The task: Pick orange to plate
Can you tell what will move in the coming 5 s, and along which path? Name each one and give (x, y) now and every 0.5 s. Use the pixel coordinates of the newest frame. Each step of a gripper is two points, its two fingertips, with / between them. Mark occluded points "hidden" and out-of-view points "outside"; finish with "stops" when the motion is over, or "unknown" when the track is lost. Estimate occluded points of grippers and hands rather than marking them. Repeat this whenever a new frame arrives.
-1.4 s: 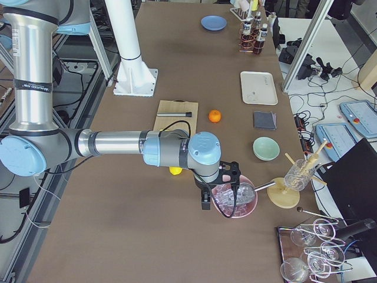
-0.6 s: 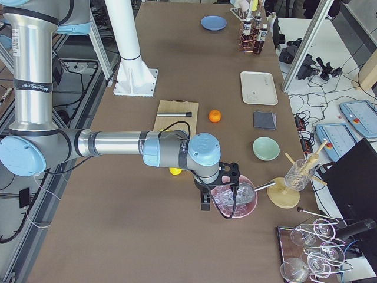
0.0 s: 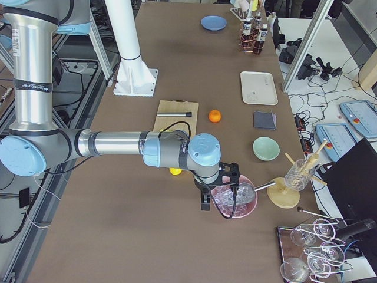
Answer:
robot's left gripper: outside outside outside outside outside outside outside outside outside outside outside/(207, 2)
robot's right gripper: (207, 182)/(207, 205) (207, 182)/(206, 205) (207, 182)/(206, 205) (207, 182)/(207, 205) (207, 182)/(207, 205) (207, 182)/(207, 205) (208, 182)/(207, 204) (210, 179)/(210, 201) (213, 173)/(213, 195) (218, 162)/(218, 183) (220, 152)/(220, 172)

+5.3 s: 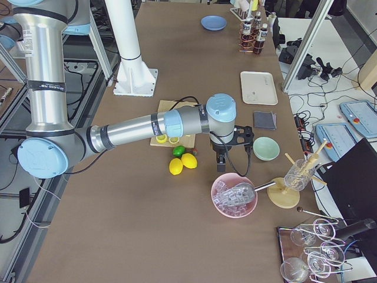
robot's left gripper: (208, 1)/(206, 4) (210, 4)/(209, 7) (211, 8)/(209, 11) (208, 11)/(207, 14) (206, 12)/(205, 16) (204, 15)/(203, 18) (203, 16)/(203, 19) (204, 18)/(203, 18) (205, 18)/(205, 18) (207, 12)/(207, 12) (208, 15)/(208, 15)
robot's right gripper: (222, 149)/(221, 169) (222, 147)/(222, 166) (222, 146)/(222, 166) (227, 140)/(227, 160) (228, 136)/(229, 156) (228, 136)/(230, 155) (231, 133)/(232, 152) (231, 132)/(233, 151) (231, 132)/(233, 151) (231, 129)/(233, 149) (230, 128)/(232, 148)

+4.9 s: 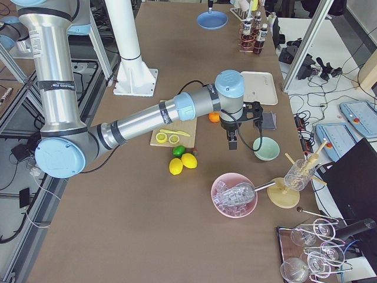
blue plate: (212, 20) (211, 41) (209, 59) (203, 71) (200, 76) (197, 81) stops
robot's left gripper: (208, 12)/(208, 12) (208, 32)/(208, 32) (206, 50)/(206, 50) (199, 61)/(199, 61) (193, 67)/(193, 67) (193, 72)/(193, 72) (198, 71)/(198, 74) (204, 62)/(205, 67) (207, 59)/(207, 64) (210, 57)/(210, 62) (218, 50)/(216, 55)
robot's right gripper: (230, 128)/(233, 147) (229, 125)/(231, 144) (232, 116)/(235, 132) (229, 105)/(230, 119) (223, 102)/(223, 115) (221, 103)/(221, 116) (221, 106)/(222, 118) (222, 107)/(222, 119) (219, 108)/(220, 120) (217, 109)/(218, 121) (217, 110)/(217, 121)

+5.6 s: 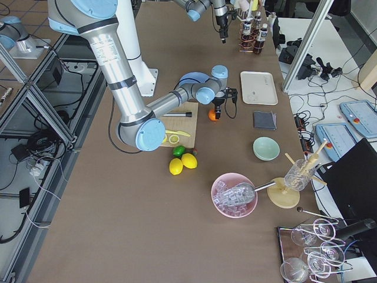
orange: (214, 115) (216, 99) (208, 92) (199, 85) (193, 82) stops
robot's left gripper: (226, 37)/(224, 42) (231, 25)/(229, 30) (234, 11)/(230, 17) (231, 5)/(228, 12) (230, 1)/(227, 7) outside/(226, 5) outside/(225, 2) outside outside outside outside
robot's right gripper: (217, 109)/(217, 118) (219, 95)/(219, 103) (211, 78)/(211, 86) (198, 76)/(197, 83) (194, 78)/(194, 85) (194, 78)/(193, 85) (198, 72)/(197, 81) (206, 68)/(204, 78) (217, 98)/(219, 111) (222, 142)/(225, 160) (219, 177)/(222, 198)

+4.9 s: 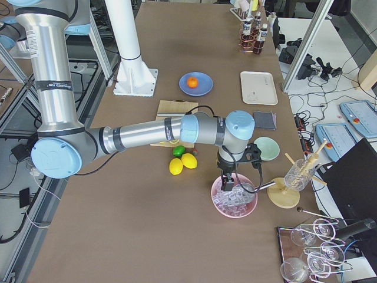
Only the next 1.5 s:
robot's right gripper: (219, 173)/(223, 194) (219, 181)/(222, 203) stops

